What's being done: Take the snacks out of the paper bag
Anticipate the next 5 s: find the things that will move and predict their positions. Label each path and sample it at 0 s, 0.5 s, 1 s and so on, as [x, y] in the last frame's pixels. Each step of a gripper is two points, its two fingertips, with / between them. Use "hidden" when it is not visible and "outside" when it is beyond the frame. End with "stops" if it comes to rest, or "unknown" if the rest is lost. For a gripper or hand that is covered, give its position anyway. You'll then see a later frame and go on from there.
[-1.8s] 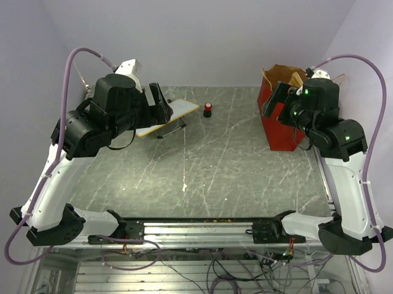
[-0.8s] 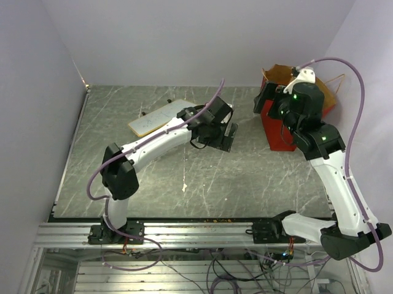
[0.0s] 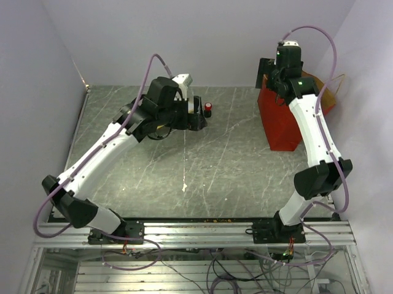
red paper bag: [292, 106] [292, 106] [291, 108] [262, 120] [236, 138] [223, 148] [218, 151] stops
tan kettle chips bag: hidden [301, 101] [298, 98] hidden hidden hidden [216, 144] stops
robot's left gripper: [187, 122]/[206, 125] [174, 131]/[193, 134] [167, 135]/[187, 139] [167, 135]/[187, 139] [160, 142]/[179, 145] [143, 148]/[162, 149] [139, 149]/[159, 148] [150, 150]/[170, 148] [163, 147]/[184, 144] [165, 142]/[182, 140] [170, 136]/[177, 136]
robot's right gripper: [261, 82]/[285, 84] [265, 82]/[270, 82] [255, 94]/[256, 94] [243, 121]/[244, 121] [209, 150]/[210, 150] [165, 156]/[167, 155] [174, 142]/[192, 136] [203, 119]/[224, 117] [245, 101]/[266, 104] [251, 116]/[268, 118] [255, 115]/[261, 115]

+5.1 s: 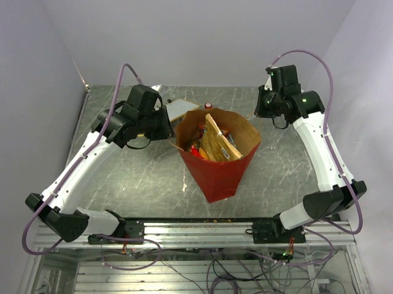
red paper bag: [218, 151] [212, 151] [188, 157] [158, 166] [138, 171] [148, 177] [153, 175] [161, 173] [167, 171] stops
tan kettle chips bag: [218, 142] [212, 145] [190, 153] [162, 163] [145, 170] [155, 179] [159, 176] [165, 172] [169, 169] stops
orange candy packet: [213, 132] [209, 133] hidden hidden hidden [161, 153] [162, 150] [167, 149] [171, 150] stops
robot's left gripper: [173, 136]/[175, 136] [171, 136]/[171, 136] [153, 133]/[153, 133] [124, 130]/[124, 130] [111, 128]/[111, 128] [129, 135]/[129, 135] [125, 136]/[125, 136] [127, 137]/[127, 137] [130, 139]/[130, 139] stops
robot's right gripper: [255, 113]/[257, 113] [244, 114]/[244, 114] [204, 132]/[204, 132] [168, 143]/[168, 142] [154, 158]/[154, 157] [169, 169]/[170, 168] [178, 163]/[178, 163] [186, 151]/[186, 150] [190, 146]/[194, 144] [190, 140]/[206, 135] [166, 165]/[176, 164]

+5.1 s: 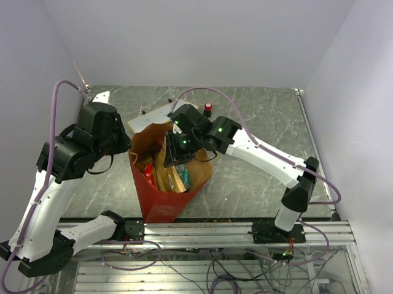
tan kettle chips bag: [168, 168] [166, 162] [165, 147] [189, 134] [222, 122] [251, 125] [266, 160] [260, 170] [257, 148] stops
red Doritos bag: hidden hidden [171, 176] [170, 175] [169, 173] [168, 172] [167, 172] [164, 171] stops
robot's left gripper: [130, 140]/[130, 140] [131, 139]/[131, 139] [132, 139]/[132, 139] [132, 140]/[132, 140] [134, 138]/[134, 138] [135, 138]/[135, 138] [141, 140]/[141, 140] [146, 145]/[146, 145] [145, 144]/[145, 144] [144, 145]/[144, 145] [141, 145]/[141, 145]
robot's right gripper: [165, 165]/[169, 165] [163, 157]/[164, 157] [159, 130]/[160, 130] [182, 96]/[182, 96] [230, 69]/[231, 69] [272, 91]/[273, 91] [281, 141]/[282, 141] [268, 144]/[269, 144] [258, 116]/[261, 117] [244, 118]/[252, 122] [213, 129]/[222, 130]

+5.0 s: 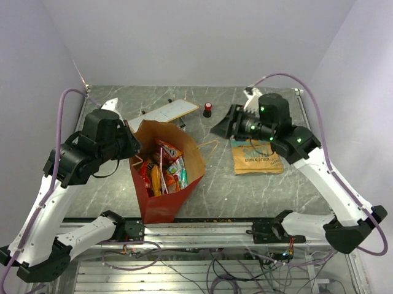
red Doritos bag: [163, 171] [161, 171] [163, 173] [164, 171] [164, 160] [182, 138] [204, 107] [243, 100] [252, 113] [248, 114] [246, 122]
robot's left gripper: [141, 145]/[141, 145] [144, 148]/[144, 148] [146, 147]/[146, 147] [148, 149]/[148, 149] [144, 152]/[144, 152] [144, 150]/[144, 150] [144, 152]/[144, 152] [146, 152]/[146, 152] [150, 148]/[150, 148] [146, 146]/[146, 146] [144, 147]/[144, 147]
robot's right gripper: [212, 130]/[221, 131] [162, 154]/[175, 152] [155, 176]/[169, 175] [158, 175]/[159, 175] [161, 157]/[162, 157] [175, 127]/[176, 127] [214, 82]/[214, 82] [248, 70]/[249, 70] [255, 91]/[256, 92] [253, 95]/[253, 96] [260, 111]/[261, 111]

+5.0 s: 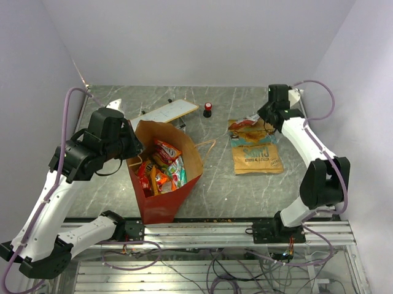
red paper bag: [164, 170] [164, 170] [164, 170] [164, 170] [164, 170] [164, 170] [164, 170] [168, 169] [156, 168] stops
red Doritos bag: [246, 123] [249, 133] [250, 141] [251, 144] [254, 144] stops
robot's left gripper: [144, 147]/[144, 147] [147, 147]/[147, 147] [147, 149]/[147, 149] [148, 148]/[148, 148] [147, 148]/[147, 148] [146, 147]/[146, 147] [146, 145]/[146, 145] [151, 133]/[151, 133] [158, 123]/[158, 123] [151, 138]/[151, 138] [153, 137]/[153, 137]
robot's right gripper: [262, 114]/[262, 114] [265, 140]/[266, 141] [247, 162]/[251, 166] [243, 140]/[259, 148] [218, 130]/[232, 135] [218, 128]/[231, 133] [216, 117]/[229, 123] [187, 166]/[196, 168] [175, 169]/[186, 171] [200, 138]/[214, 137] [173, 150]/[181, 148]

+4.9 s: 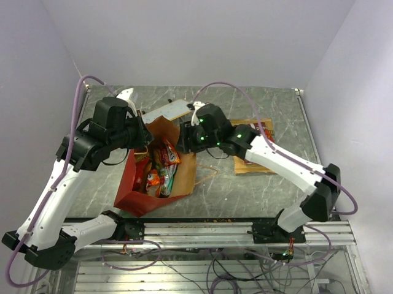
orange candy packet: [170, 153] [170, 153] [168, 155] [168, 149] [175, 136] [206, 122] [246, 105] [256, 125] [254, 130] [251, 140] [252, 144]
robot's right gripper: [175, 149]/[184, 147] [172, 152]/[178, 150] [172, 155]/[180, 152] [171, 155]/[171, 155] [178, 140]/[178, 139] [214, 119]/[214, 119] [253, 91]/[254, 91] [263, 112]/[263, 112] [261, 124]/[262, 124] [253, 152]/[255, 155] [236, 142]/[249, 152]

